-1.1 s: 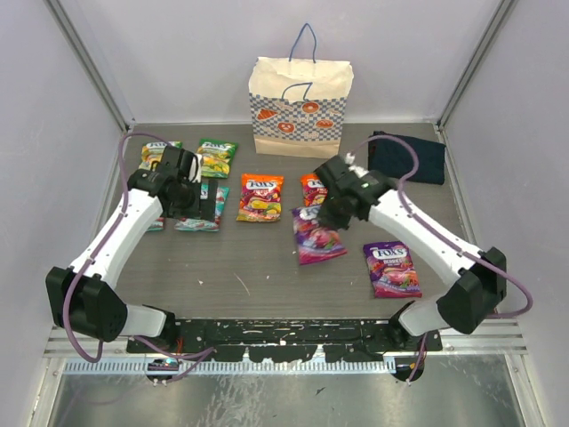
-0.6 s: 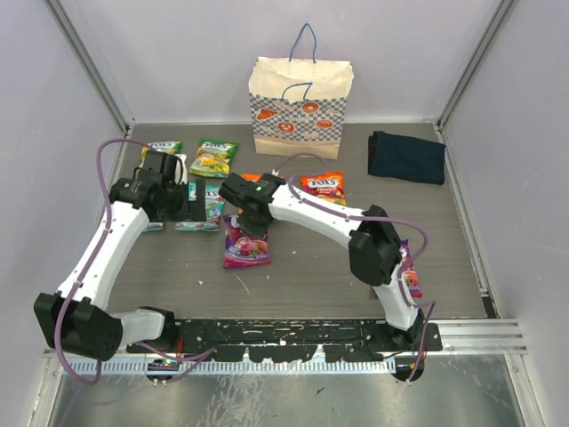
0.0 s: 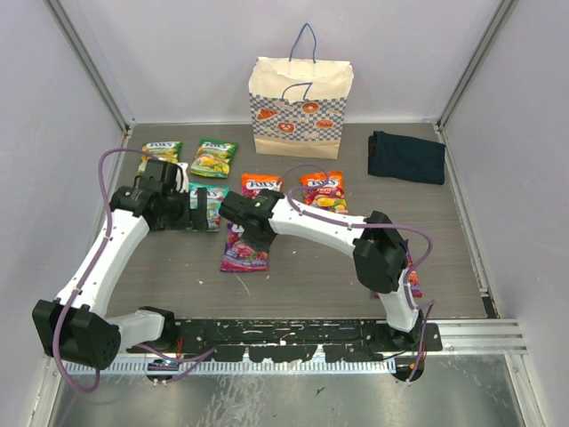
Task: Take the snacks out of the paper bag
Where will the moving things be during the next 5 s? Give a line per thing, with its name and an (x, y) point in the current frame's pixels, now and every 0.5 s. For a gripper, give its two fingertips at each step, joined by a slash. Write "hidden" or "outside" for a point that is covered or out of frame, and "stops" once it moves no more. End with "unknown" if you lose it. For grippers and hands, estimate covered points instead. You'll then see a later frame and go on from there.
purple Fox's berries candy packet: (245, 247) (245, 247) (245, 247) (249, 253) (255, 259) (256, 260) (257, 260) (254, 260) stops
purple Fox's berries candy packet: (391, 270) (391, 270) (390, 267) (370, 263) (343, 259) (330, 258) (325, 258) stops
robot's left gripper: (176, 228)/(208, 226) (222, 237)/(251, 241) (234, 240)/(262, 244) (234, 248)/(261, 250) (248, 265)/(275, 272) (232, 258)/(263, 266) (222, 266)/(241, 260) (229, 267)/(244, 263) (231, 255)/(247, 254) (226, 260)/(245, 258) (224, 263)/(243, 260)
robot's right gripper: (257, 247)/(257, 247) (348, 210)/(375, 230) (382, 260)/(407, 280) (366, 253)/(389, 275) (318, 251)/(340, 272) (302, 234)/(327, 253) (273, 240)/(291, 246) (274, 253)/(285, 255) (271, 275)/(282, 276) (275, 273)/(286, 273) (275, 267)/(286, 267)

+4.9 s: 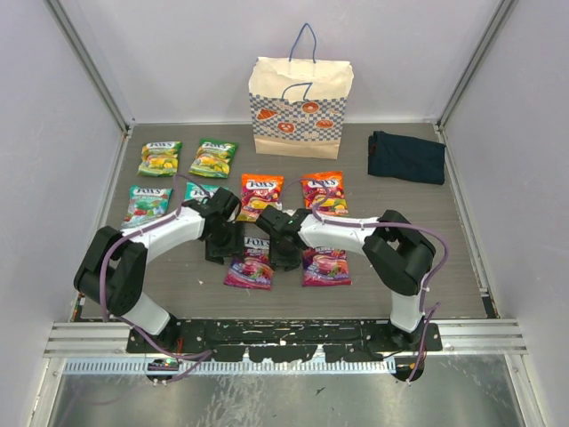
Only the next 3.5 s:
robot's left gripper: (224, 263)/(243, 261) (228, 225)/(255, 222) (209, 264)/(240, 263) (206, 274)/(236, 273) (210, 274)/(240, 273) (207, 235)/(239, 236) (174, 195)/(209, 192) (174, 197)/(209, 195)
robot's right gripper: (275, 268)/(286, 268) (281, 243)/(304, 245) (302, 249)/(324, 246) (286, 253)/(298, 250) (278, 252)/(291, 249) (276, 220)/(305, 216) (337, 187)/(369, 194) (341, 187)/(373, 195)

